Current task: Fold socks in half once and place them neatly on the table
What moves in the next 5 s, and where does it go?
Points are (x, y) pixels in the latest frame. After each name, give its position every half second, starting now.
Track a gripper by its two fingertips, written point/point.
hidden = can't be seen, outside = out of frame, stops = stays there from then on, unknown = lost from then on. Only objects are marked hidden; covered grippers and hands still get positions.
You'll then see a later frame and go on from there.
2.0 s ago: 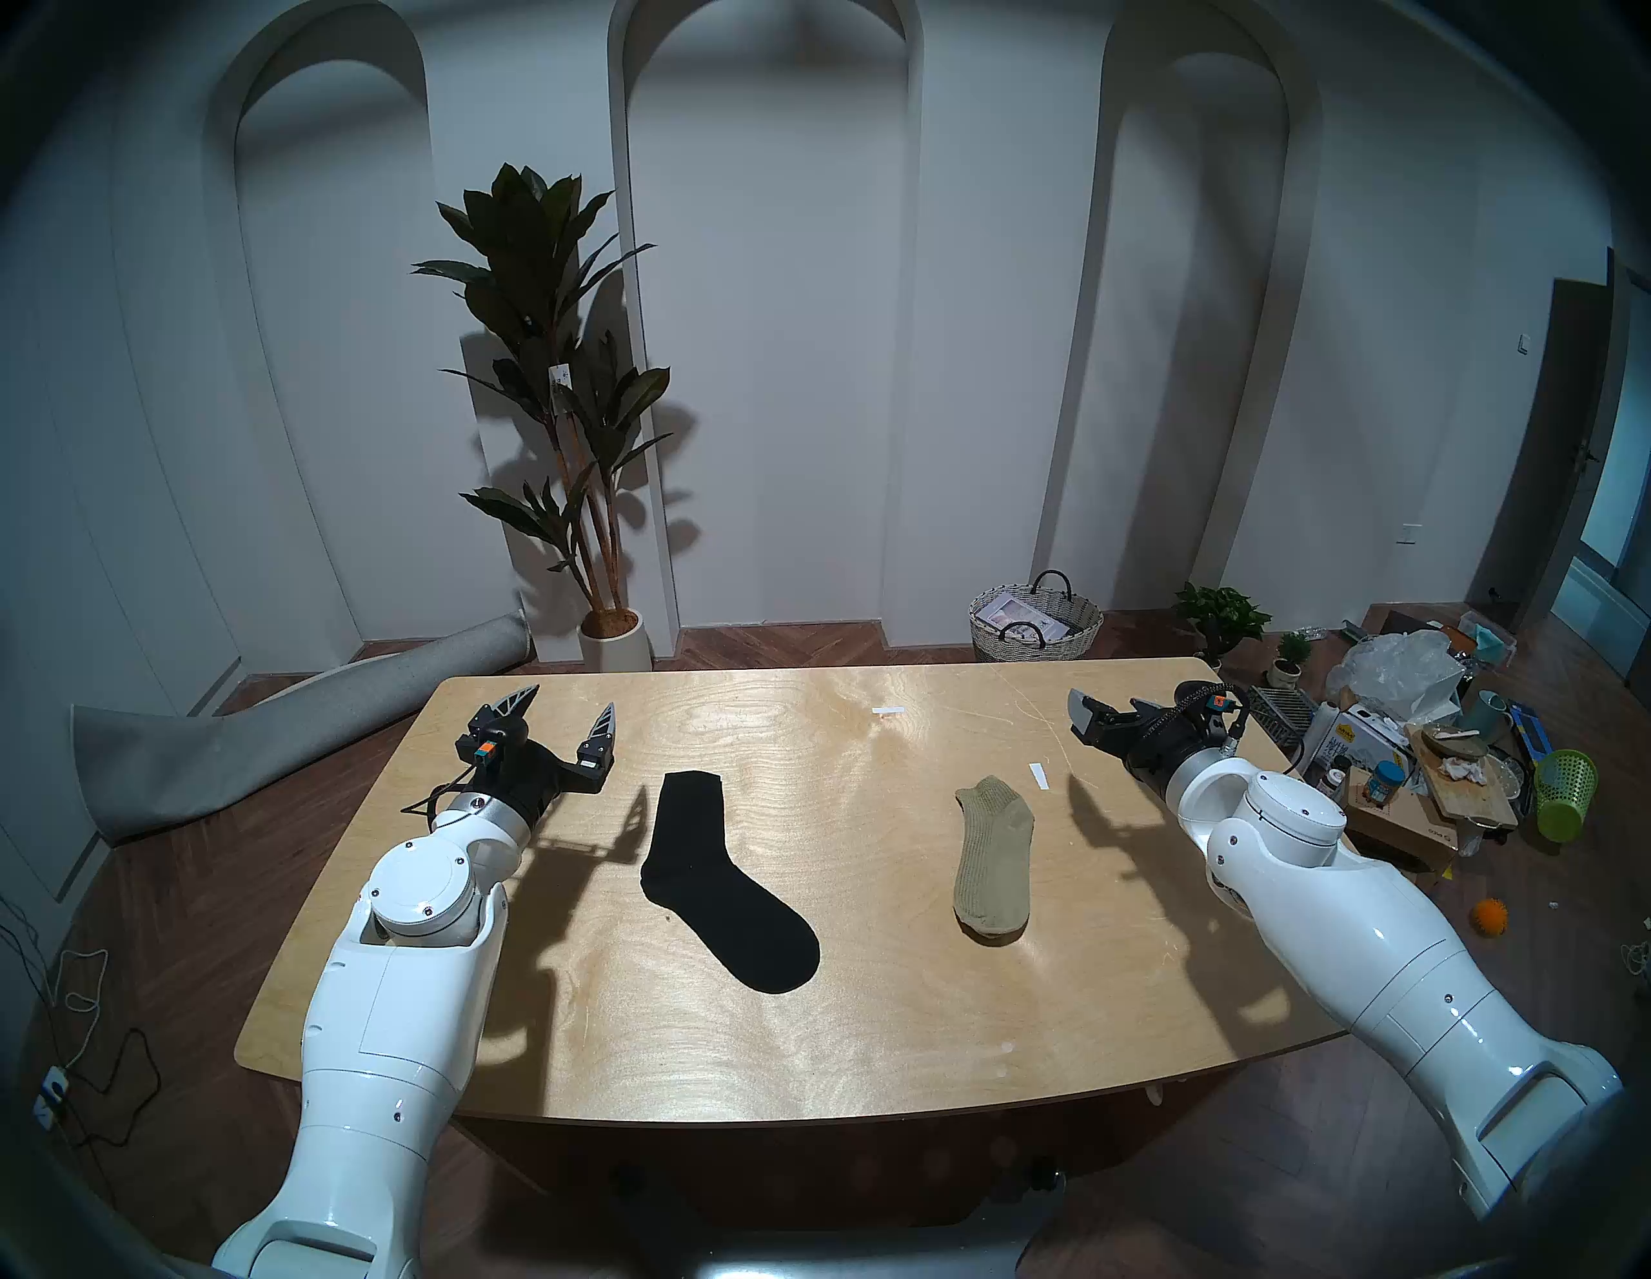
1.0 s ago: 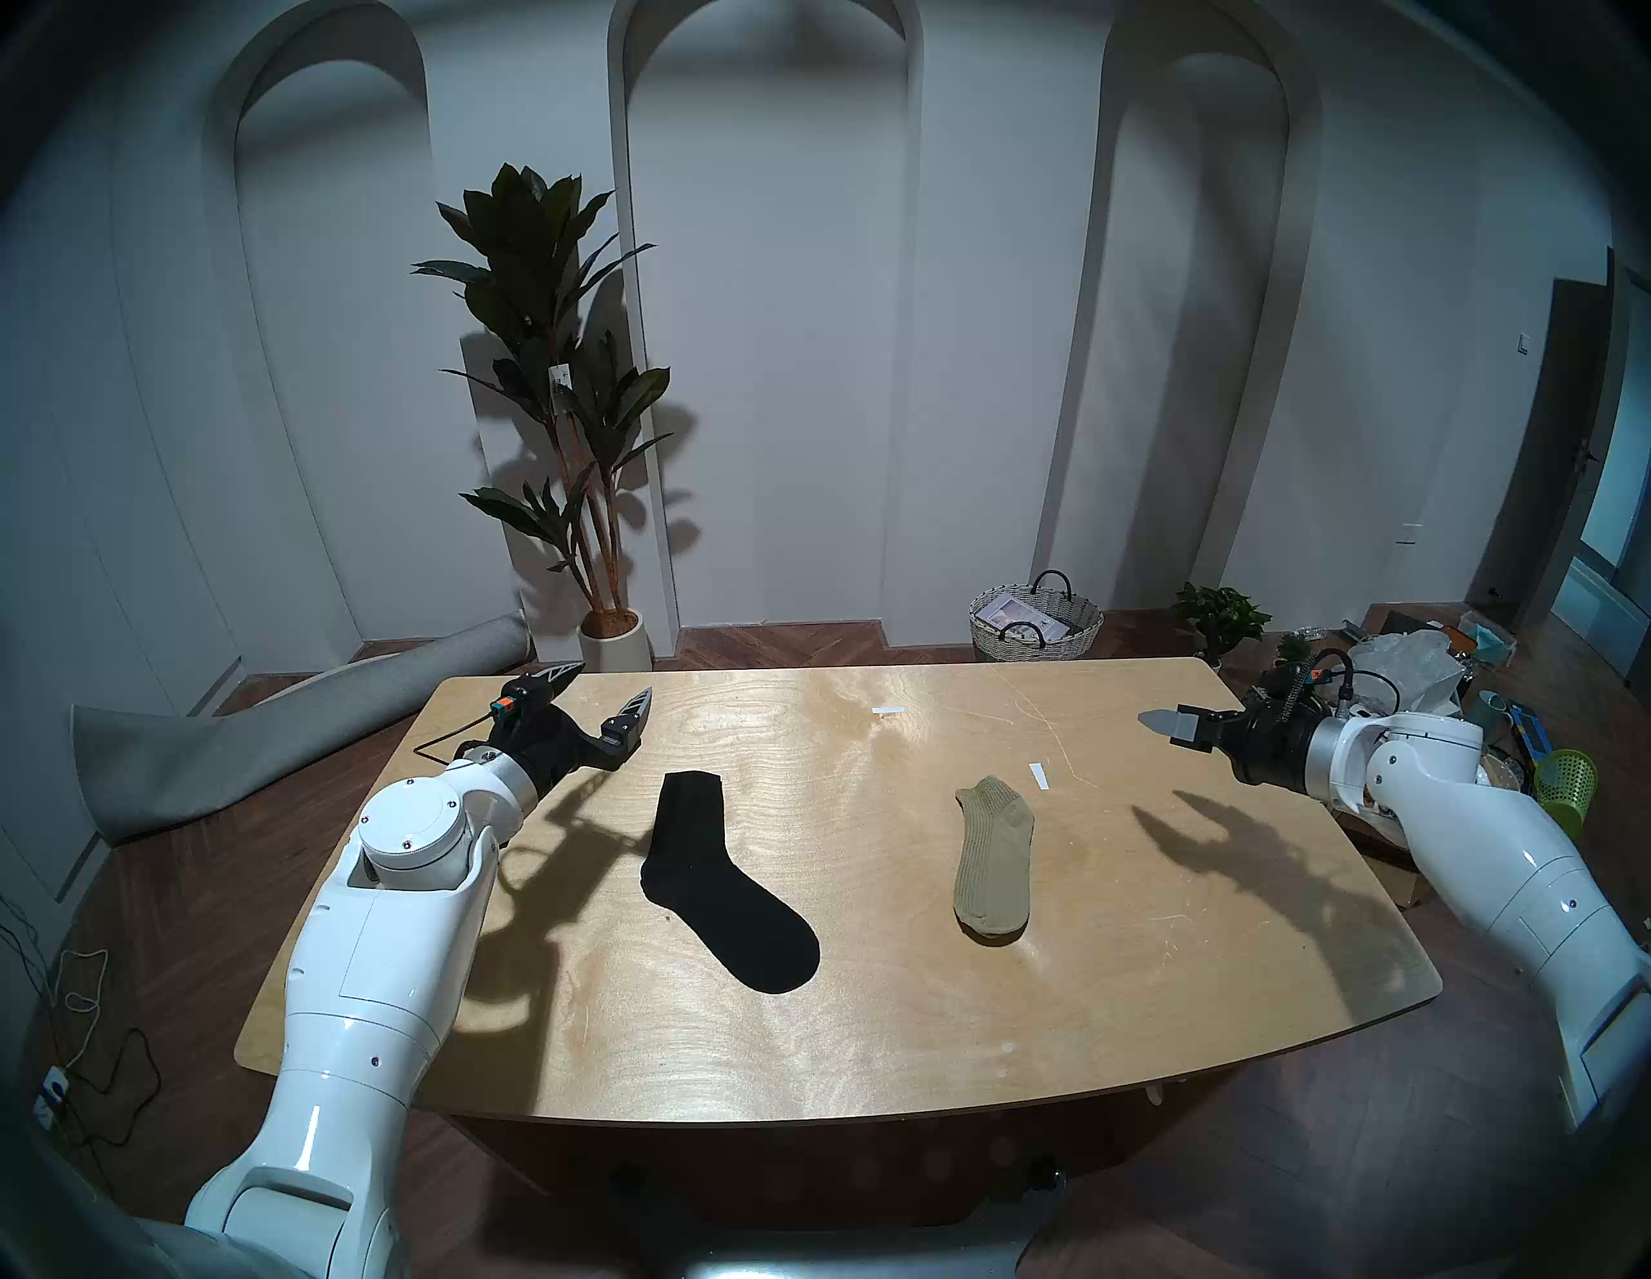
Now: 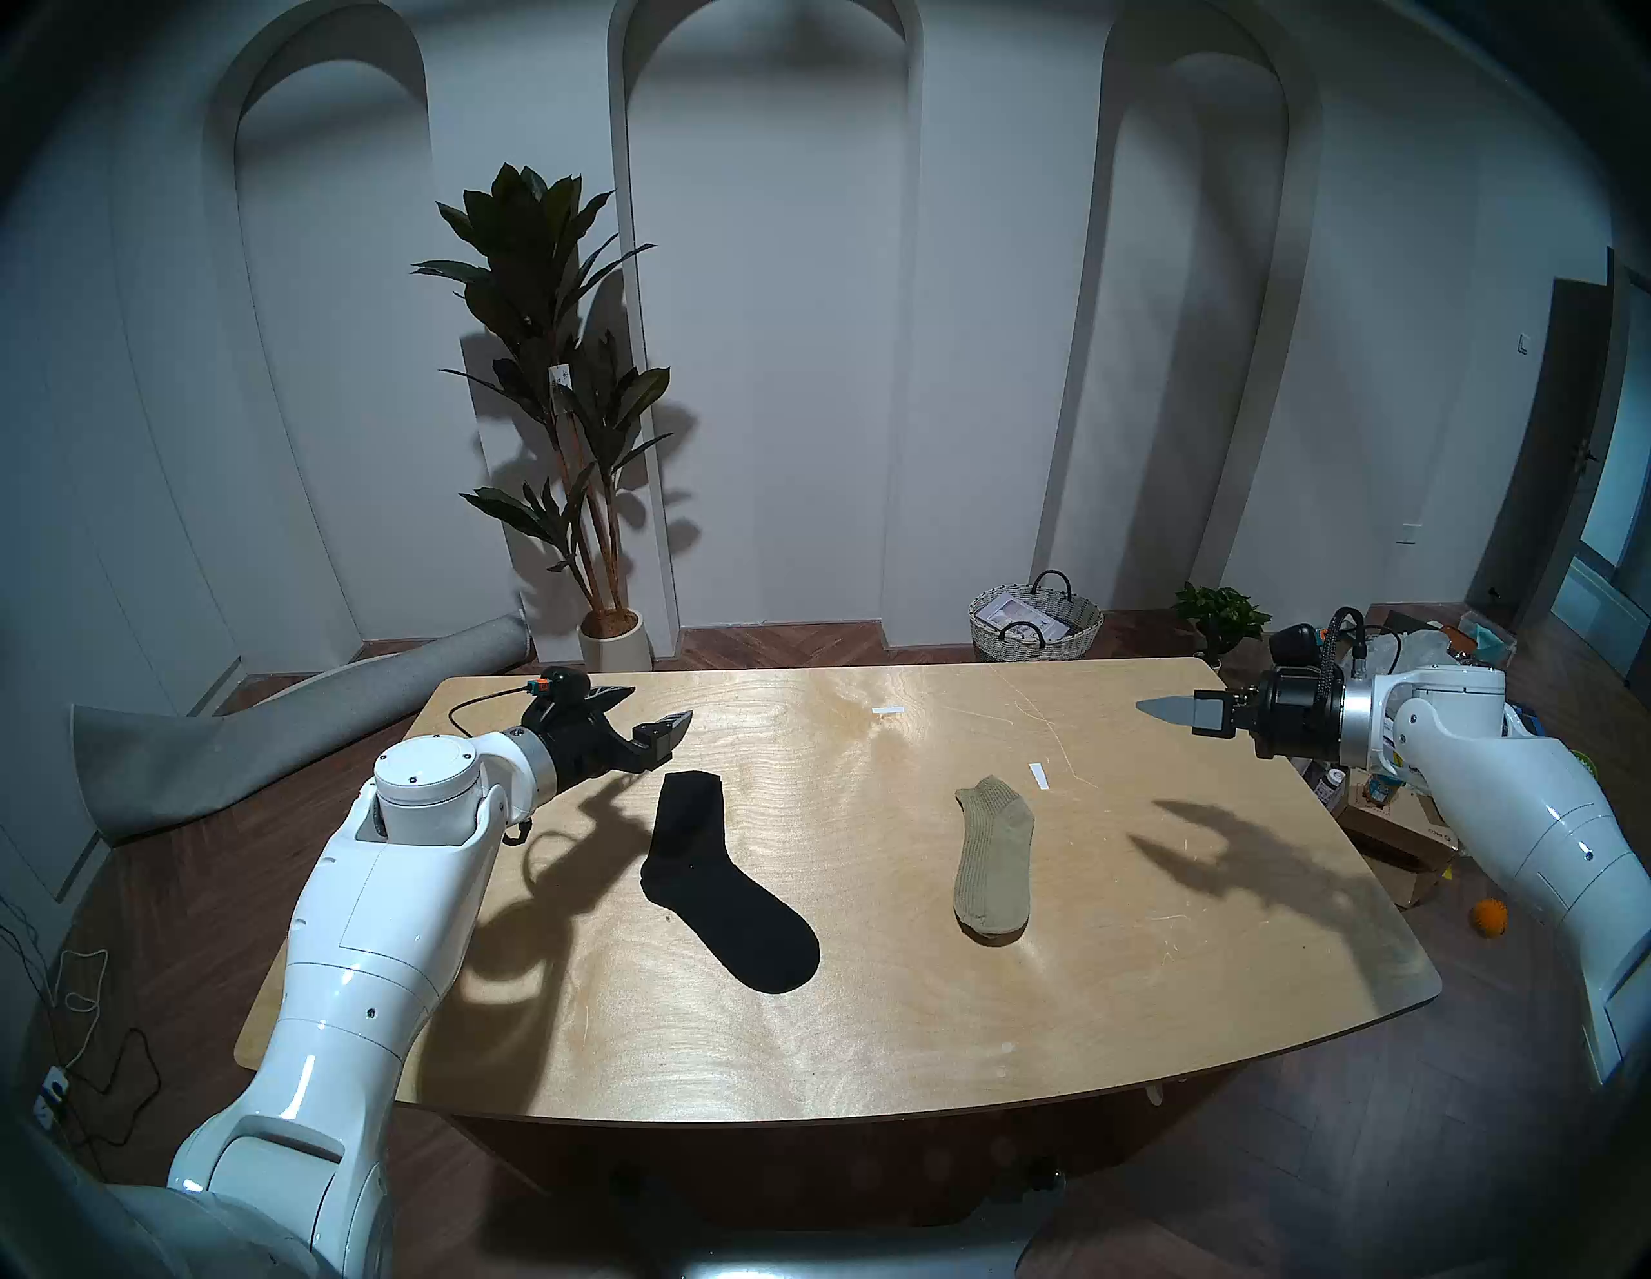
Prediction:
robot's left gripper: (635, 692)/(688, 713) (663, 684)/(717, 706) (620, 677)/(676, 695) (568, 684)/(626, 697) (509, 696)/(569, 701) (487, 682)/(547, 681) (487, 651)/(551, 645) (513, 647)/(579, 641) (513, 653)/(581, 646) (495, 654)/(566, 643) (492, 672)/(563, 658)
robot's right gripper: (1162, 704)/(1138, 706) (1152, 728)/(1132, 722) (1178, 754)/(1163, 730) (1148, 763)/(1132, 729) (1052, 756)/(1033, 720) (1054, 724)/(1023, 703) (1053, 769)/(1015, 765) (1040, 771)/(1004, 763) (1023, 784)/(988, 778) (1008, 792)/(974, 788) (1003, 792)/(970, 791)

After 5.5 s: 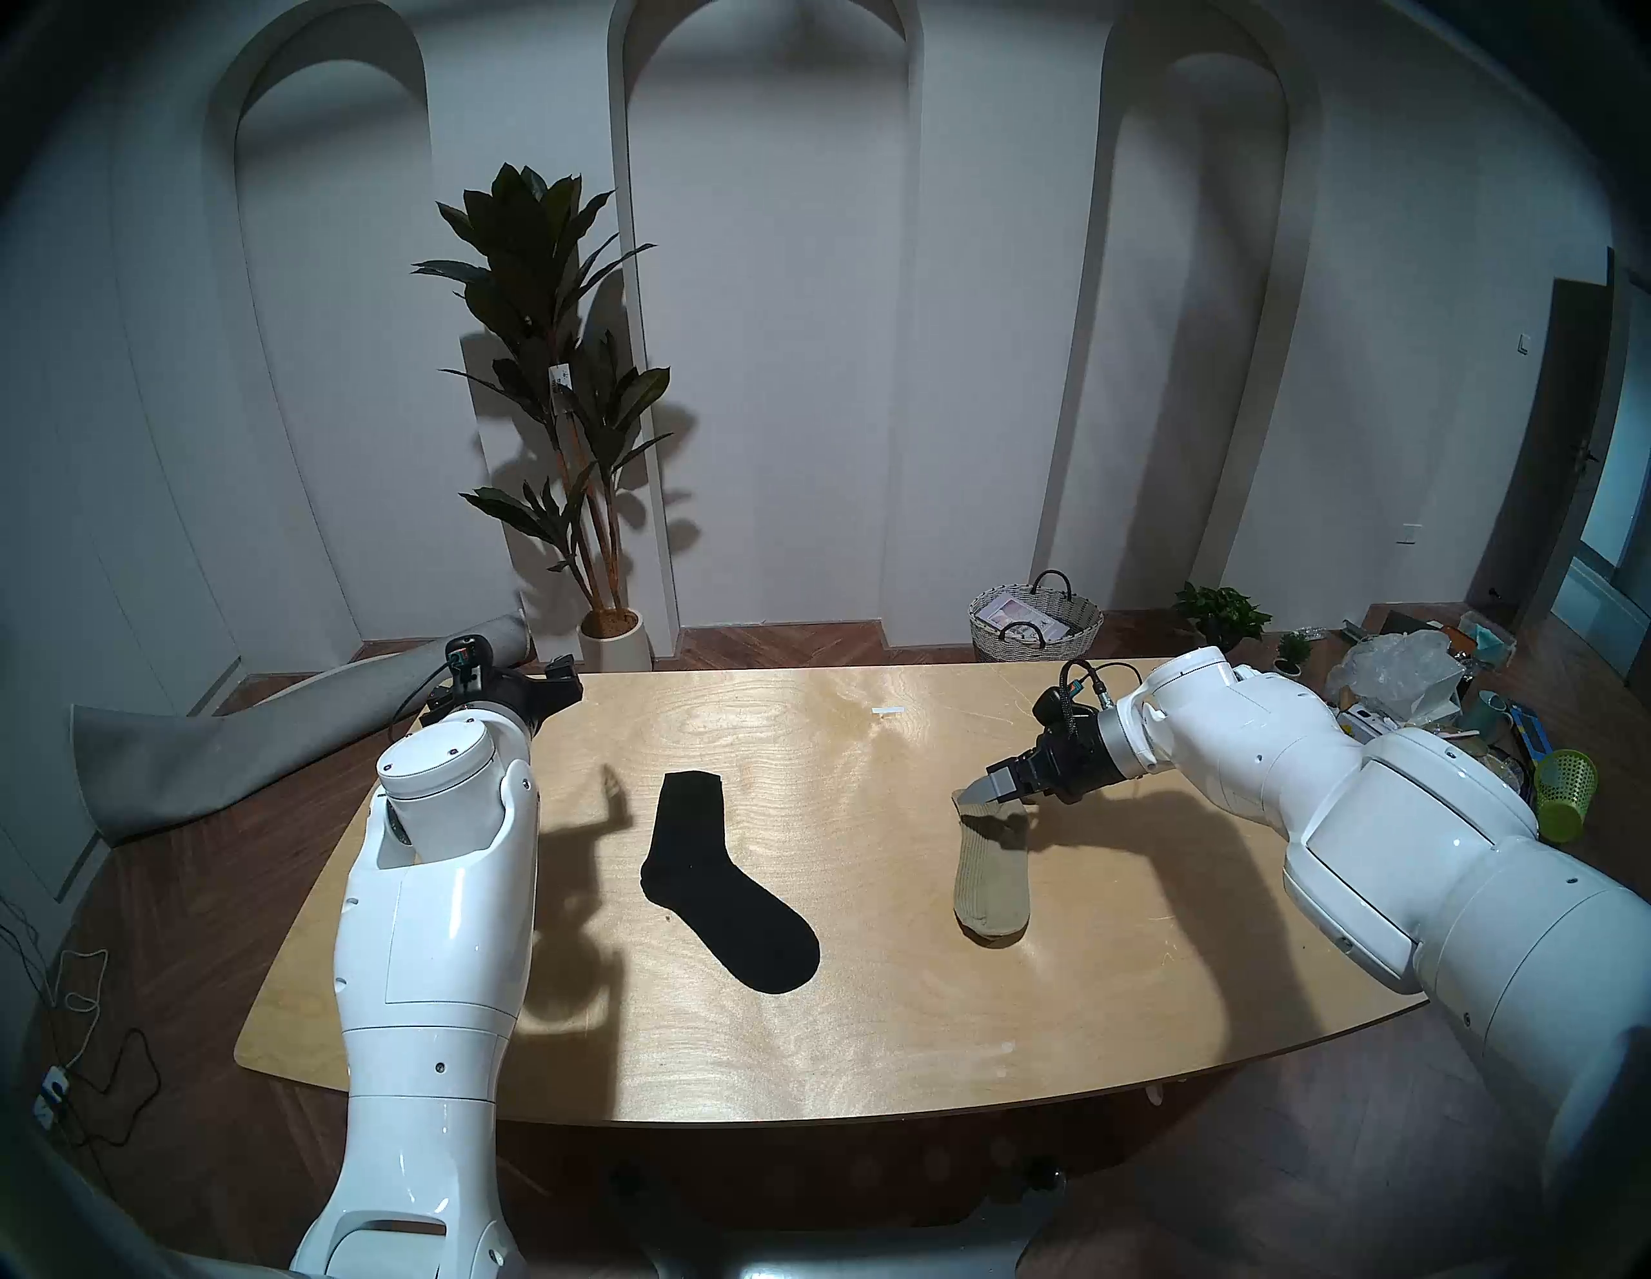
beige ankle sock: (993, 859) (985, 851) (980, 820) (993, 786) (993, 792) (995, 803) (996, 812) (996, 816) stops
robot's left gripper: (483, 676)/(555, 659) (475, 691)/(547, 671) (466, 690)/(538, 669) (447, 706)/(518, 682) (430, 719)/(501, 691) (428, 706)/(501, 678) (419, 706)/(494, 677) (411, 709)/(487, 679) (410, 700)/(488, 670) (423, 694)/(502, 665) (432, 697)/(510, 668)
robot's right gripper: (989, 800)/(959, 804) (979, 801)/(969, 802) (977, 768)/(975, 769) (982, 730)/(981, 731) (971, 744)/(970, 745) (975, 775)/(974, 776) (982, 788)/(982, 789) (976, 819)/(976, 821) (986, 812)/(985, 848) (990, 814)/(994, 853) (987, 847)/(993, 885)

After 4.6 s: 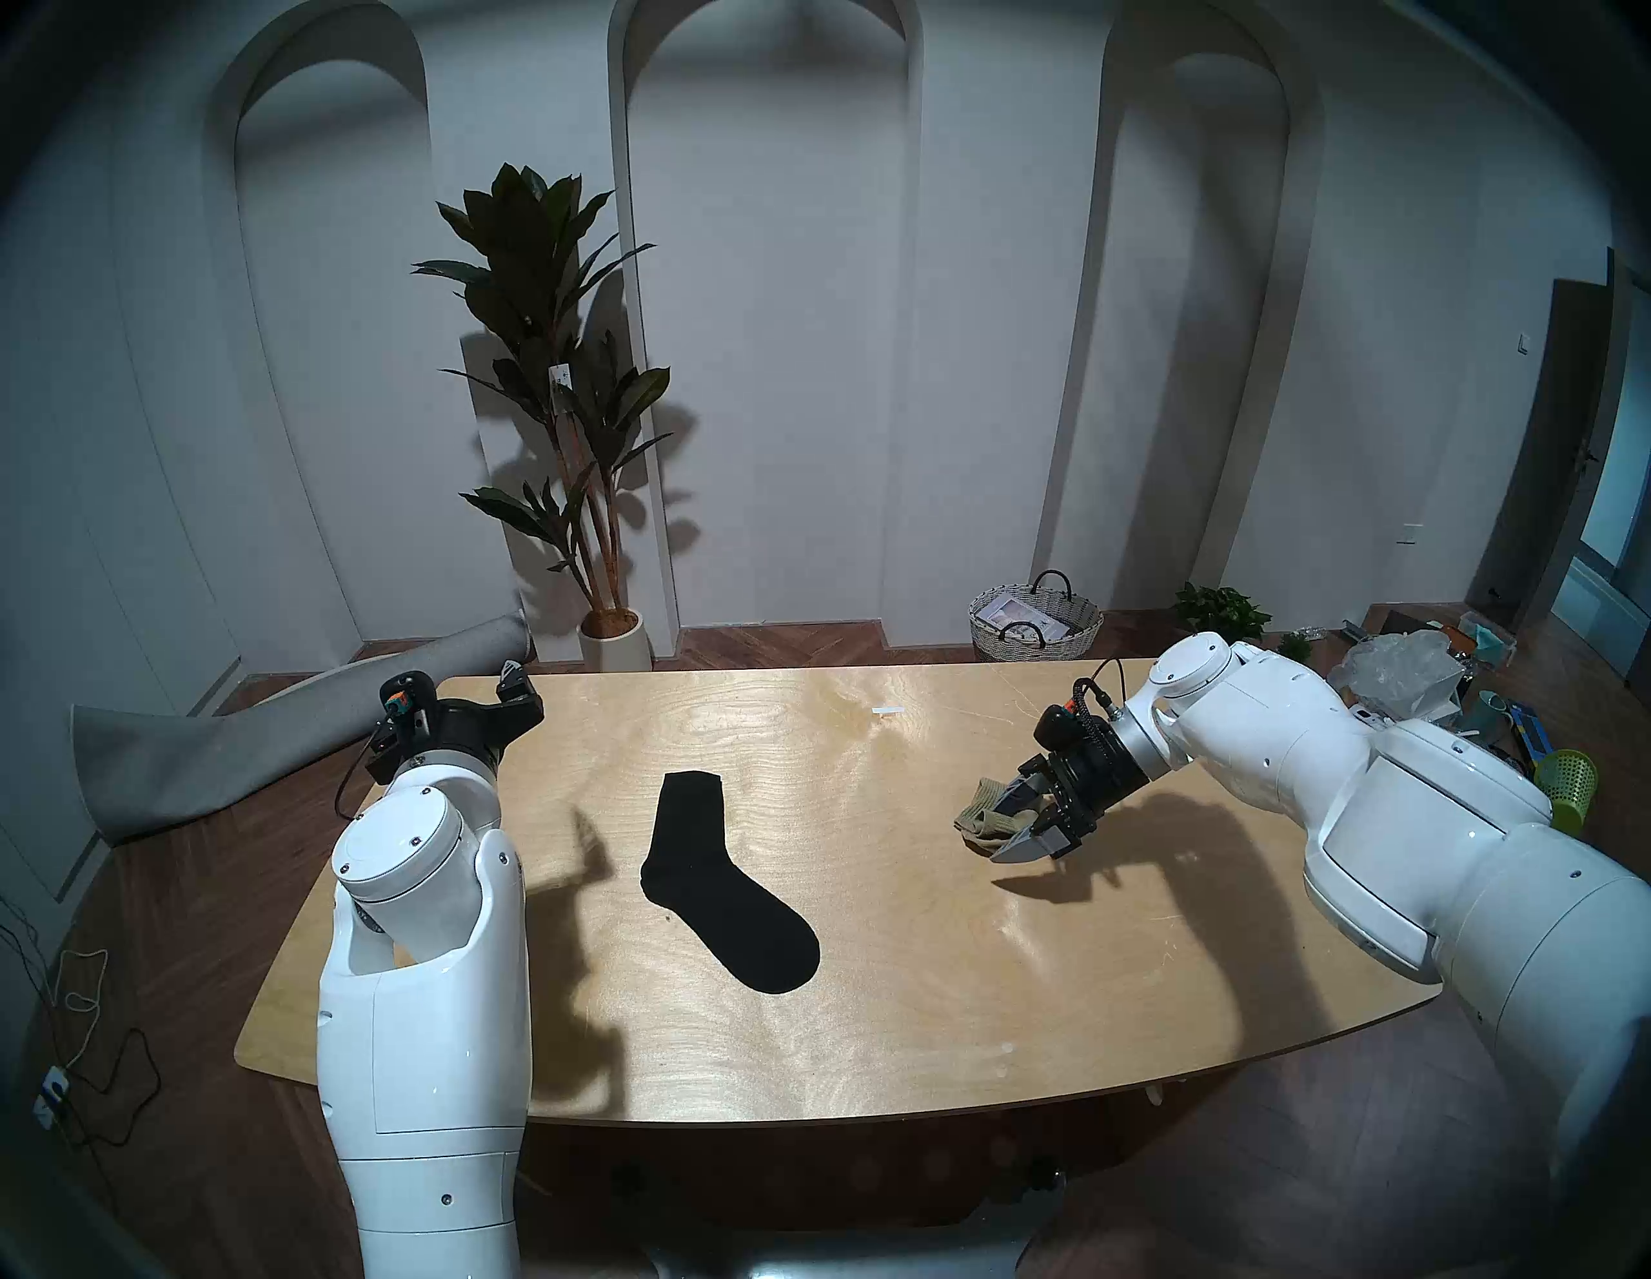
robot's left gripper: (426, 696)/(504, 666) (436, 692)/(514, 664) (473, 674)/(550, 650) (482, 638)/(565, 629) (510, 669)/(586, 681) (501, 654)/(570, 675) (526, 694)/(582, 718) (546, 699)/(595, 716) (515, 700)/(557, 691) (534, 710)/(574, 690) (555, 738)/(589, 711)
robot's right gripper: (989, 820)/(992, 859) (991, 843)/(999, 881) (1030, 799)/(1042, 839) (1050, 758)/(1064, 788) (1135, 686)/(1148, 694) (1172, 662)/(1189, 657) (1145, 675)/(1162, 671) (1155, 666)/(1161, 663) (1159, 652)/(1159, 651) stops

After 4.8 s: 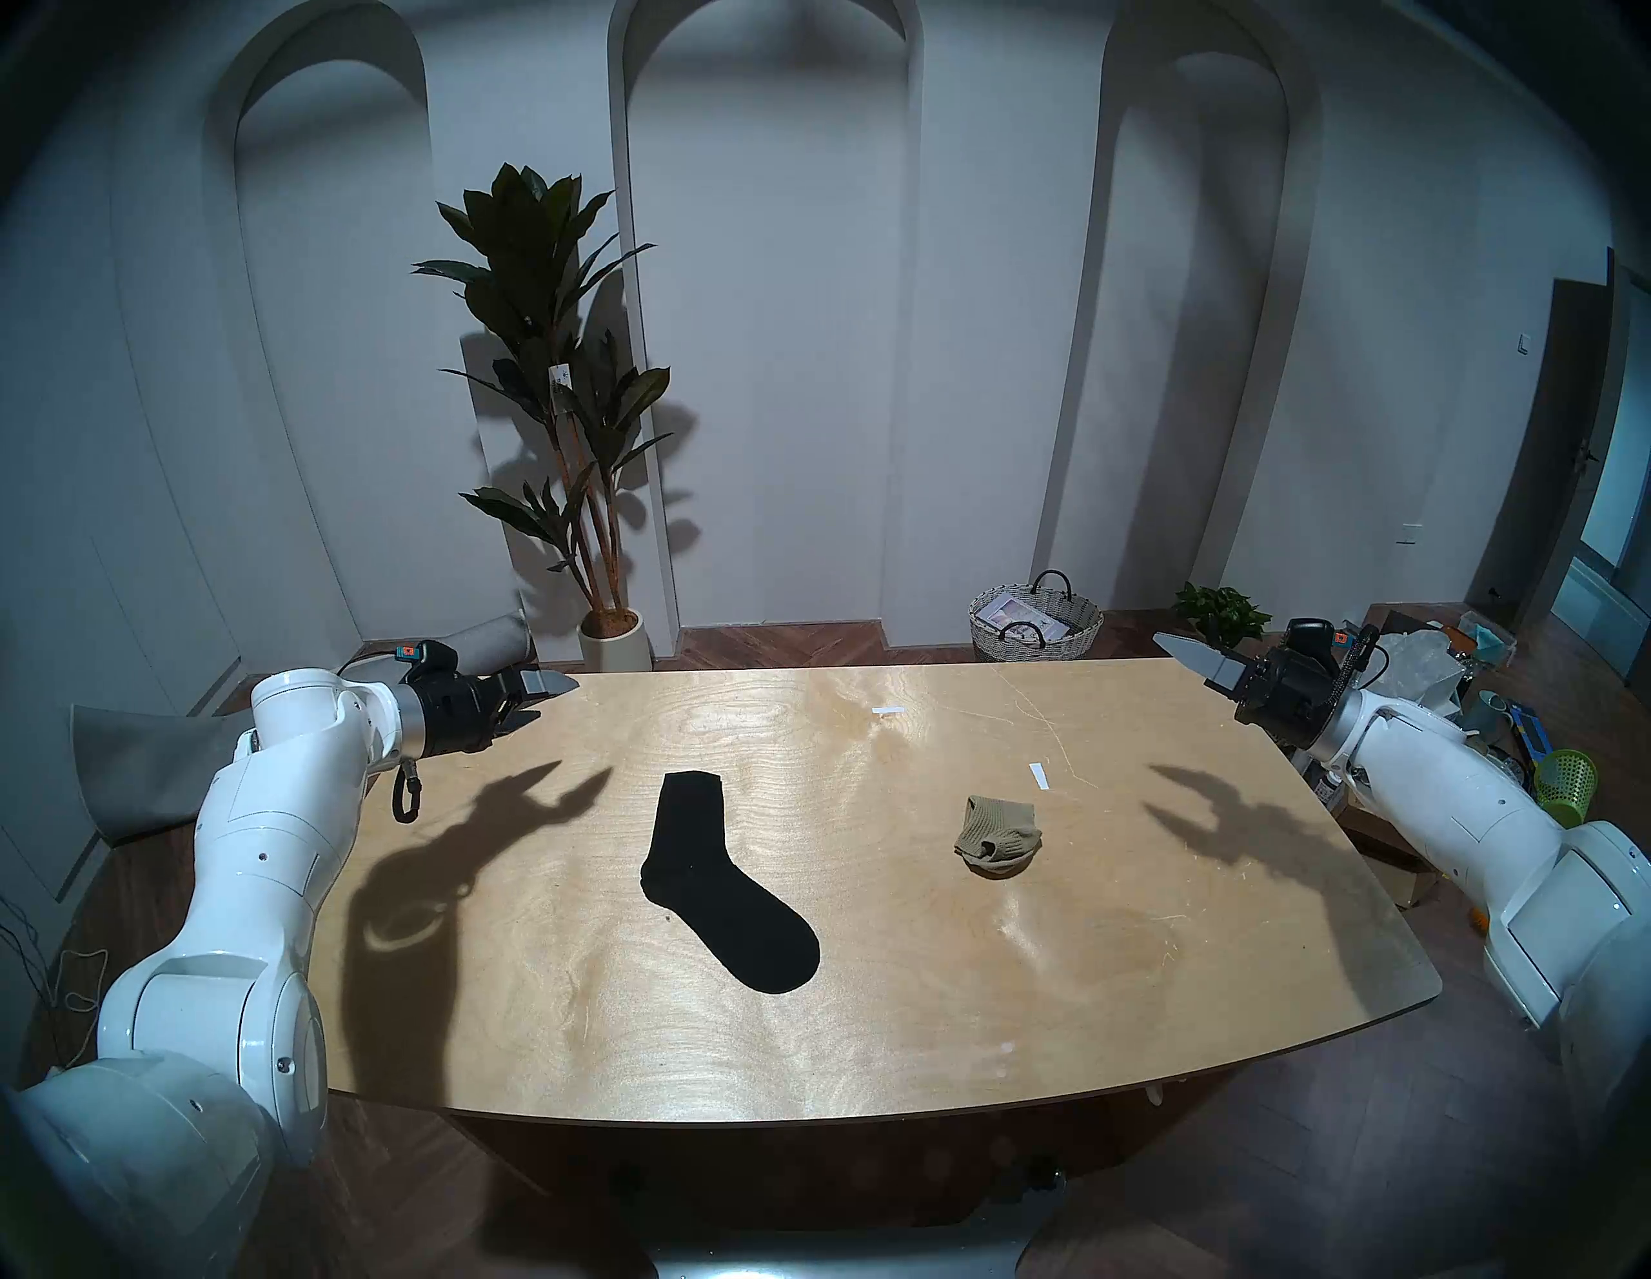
black sock: (722, 890) (722, 890) (722, 890) (722, 890) (722, 890) (722, 890) (722, 890) (723, 892) (726, 902) (729, 898) (710, 840)
robot's left gripper: (540, 714)/(574, 686) (564, 757)/(600, 733) (576, 768)/(612, 749) (600, 775)/(638, 758) (617, 779)/(656, 765) (636, 780)/(675, 768) (656, 782)/(695, 774) (673, 786)/(712, 778) (686, 801)/(719, 794) (706, 790)/(708, 789) (680, 730)/(681, 729)
robot's right gripper: (1157, 638)/(1156, 640) (1184, 646)/(1187, 634) (1226, 620)/(1230, 605) (1219, 629)/(1226, 614) (1217, 633)/(1227, 617) (1217, 642)/(1228, 624) (1228, 649)/(1239, 629) (1247, 655)/(1260, 633) (1250, 664)/(1262, 641) (1256, 664)/(1270, 642) (1264, 661)/(1279, 639)

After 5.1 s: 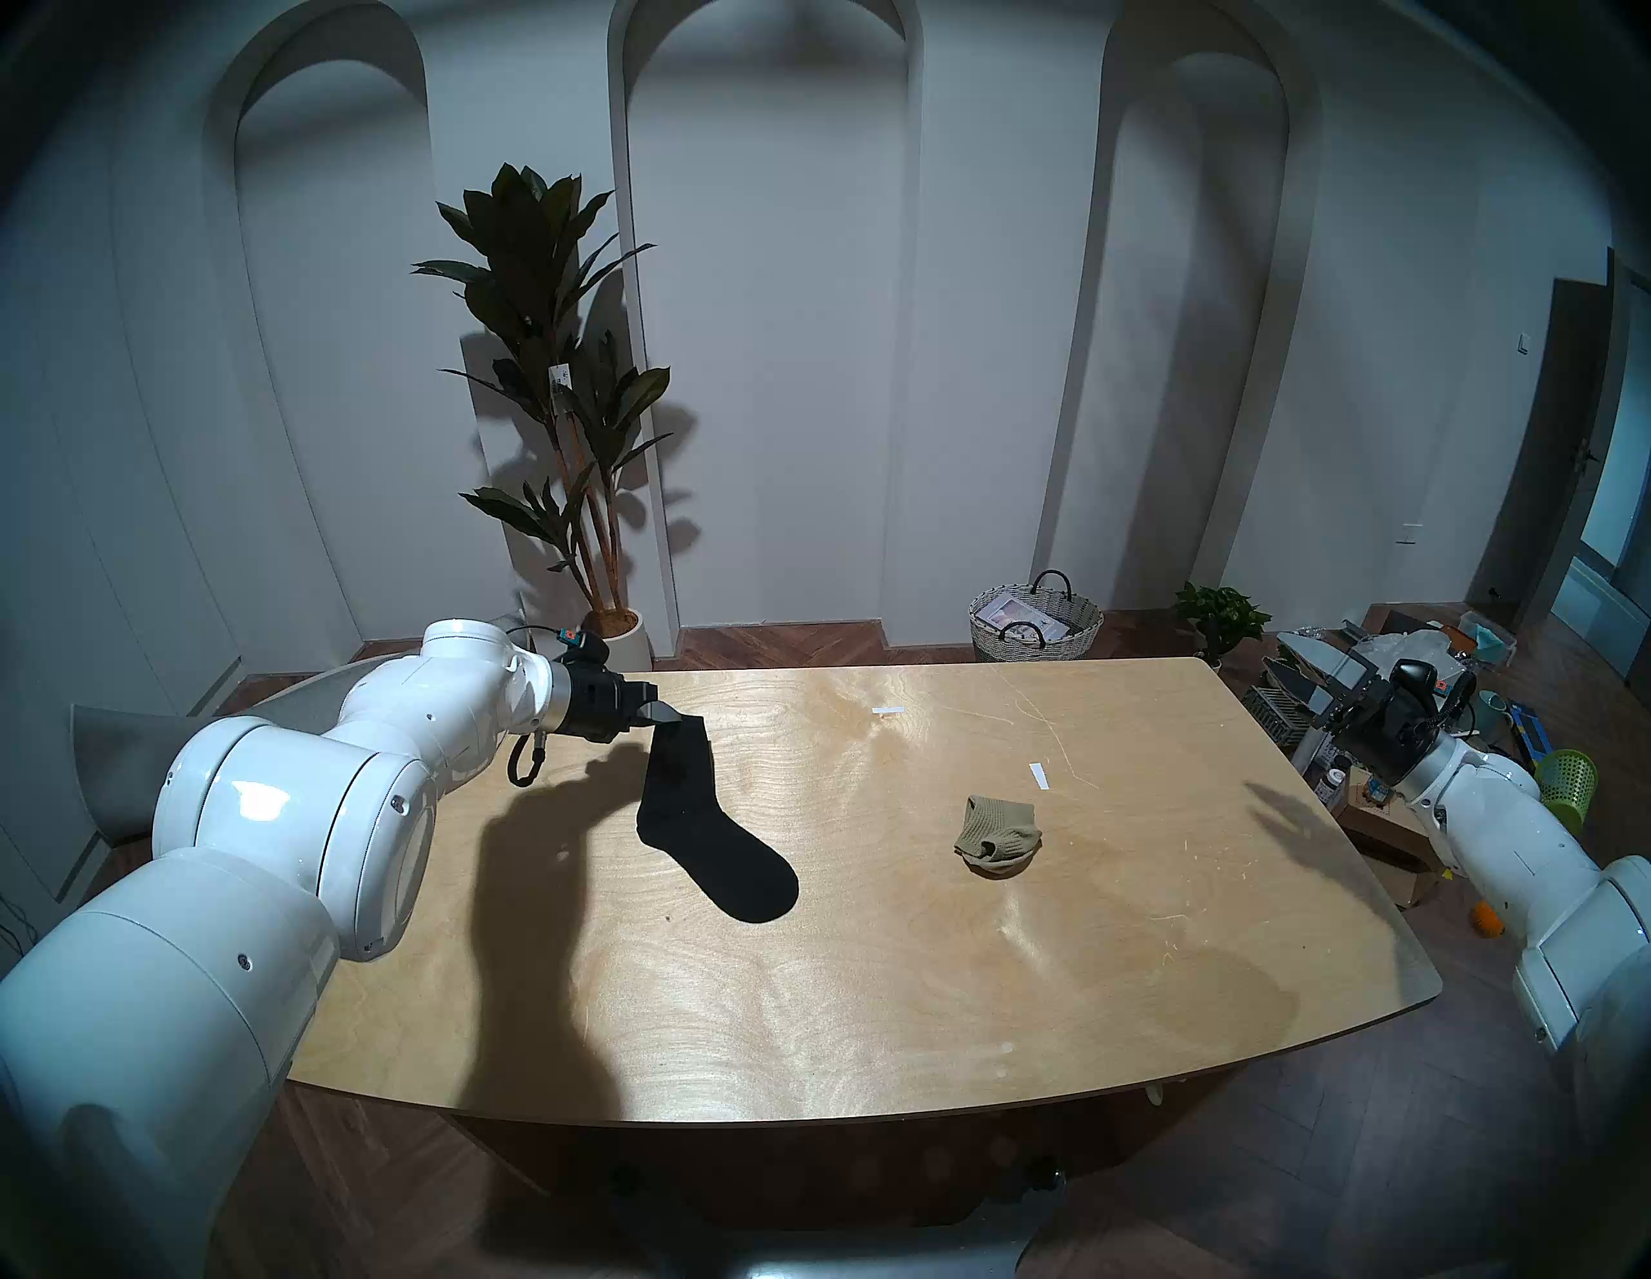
black sock: (707, 828) (703, 800) (703, 784) (707, 780) (711, 777) (713, 776) (714, 776) (715, 779) (725, 786) stops
robot's left gripper: (675, 717)/(677, 717) (671, 686)/(673, 686) (674, 674)/(676, 673) (688, 669)/(689, 669) (694, 665)/(695, 664) (702, 685)/(704, 685) (711, 675)/(712, 675) (716, 684)/(717, 684) (746, 697)/(747, 697) (744, 689)/(745, 689) (729, 713)/(730, 713)
robot's right gripper: (1266, 661)/(1281, 639) (1259, 661)/(1274, 639) (1246, 665)/(1258, 642) (1227, 667)/(1238, 644) (1214, 647)/(1224, 622) (1193, 639)/(1200, 613) (1175, 636)/(1182, 610) (1152, 636)/(1159, 610) (1125, 638)/(1128, 610) (1112, 640)/(1111, 610) (1097, 646)/(1093, 614)

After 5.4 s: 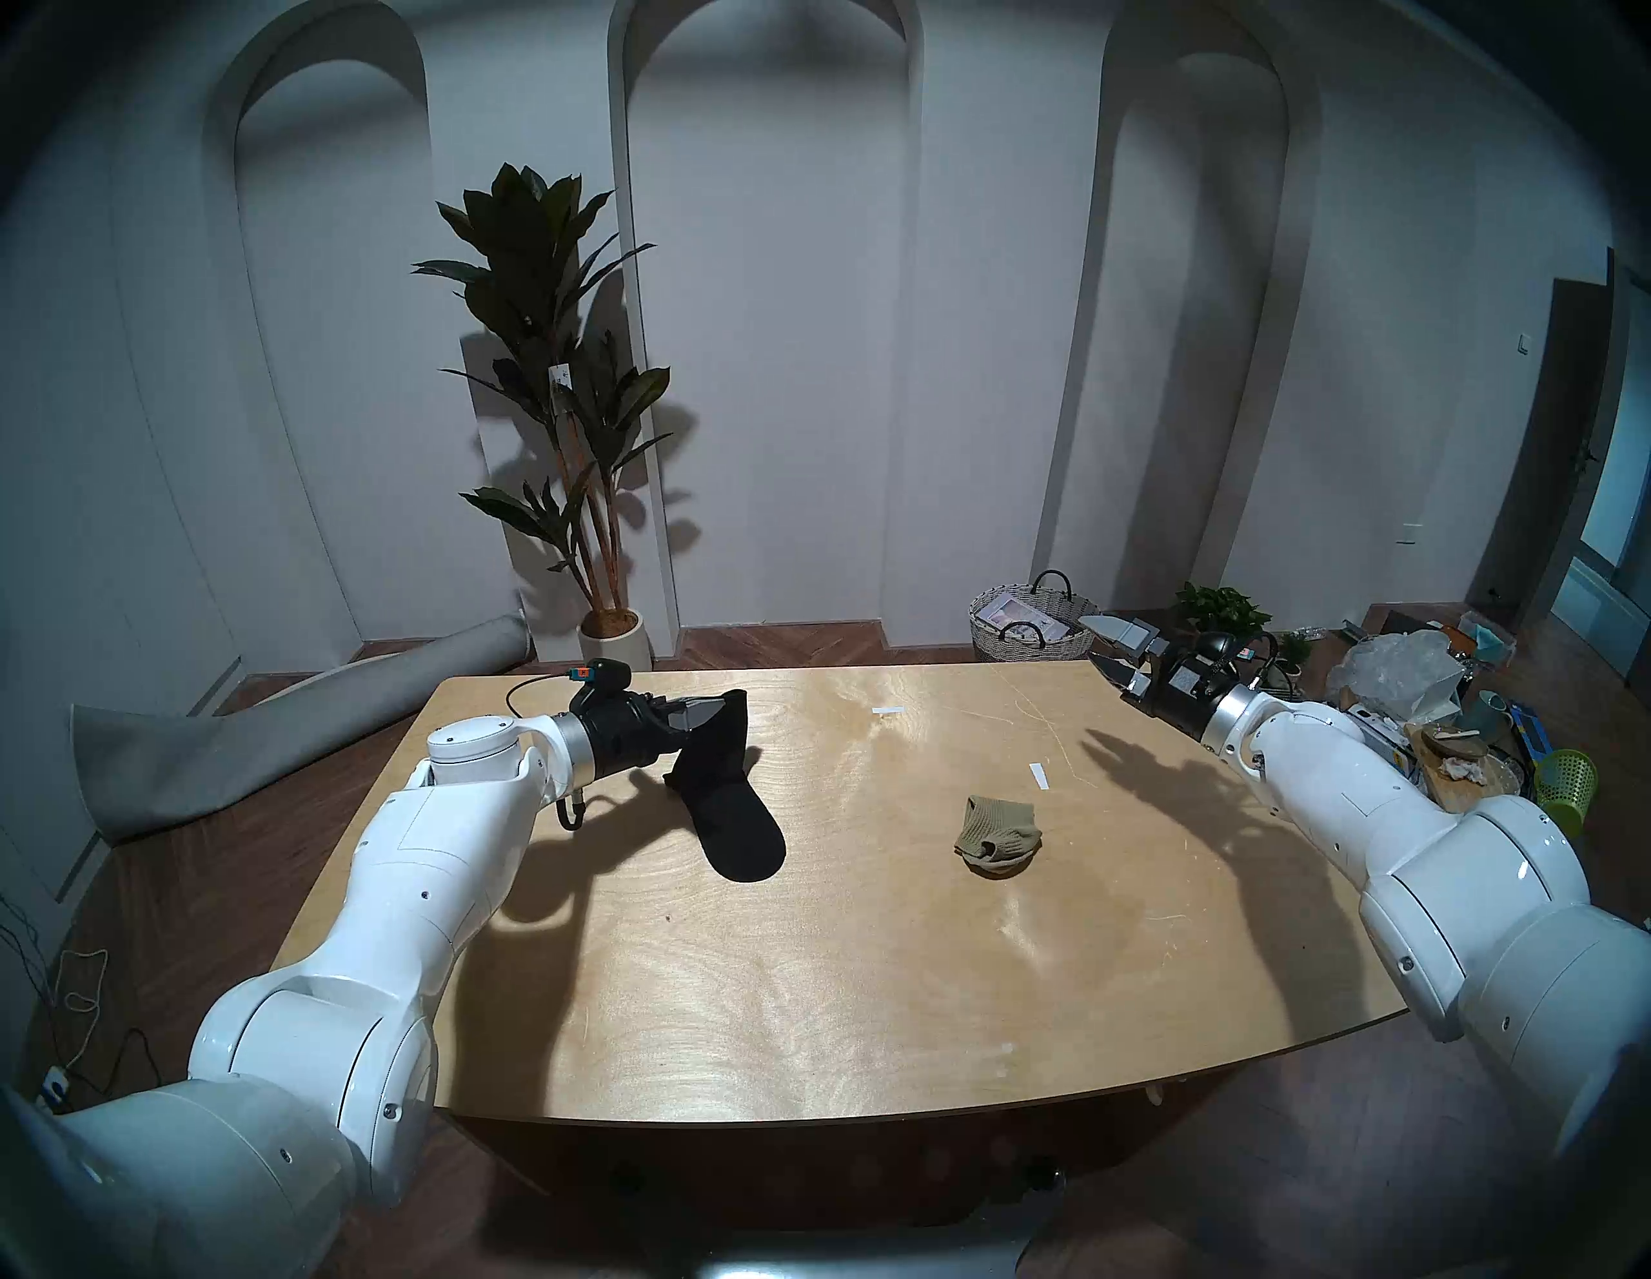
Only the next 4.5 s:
black sock: (725, 792) (734, 809) (742, 826) (751, 843) stops
robot's left gripper: (719, 701)/(720, 702) (717, 699)/(718, 700) (741, 734)/(742, 735) (772, 794)/(774, 796) (785, 815)/(813, 858) (750, 690)/(784, 747) (609, 508)/(666, 549) (548, 551)/(609, 566) (524, 580)/(588, 582) (511, 598)/(576, 596)
robot's right gripper: (1086, 653)/(1080, 620) (1079, 661)/(1070, 628) (1071, 668)/(1060, 634) (1061, 672)/(1049, 637) (1054, 675)/(1042, 640) (1072, 636)/(1061, 600) (1099, 598)/(1089, 566) (1093, 585)/(1077, 562) (1059, 618)/(1038, 605) (1038, 603)/(1027, 579)

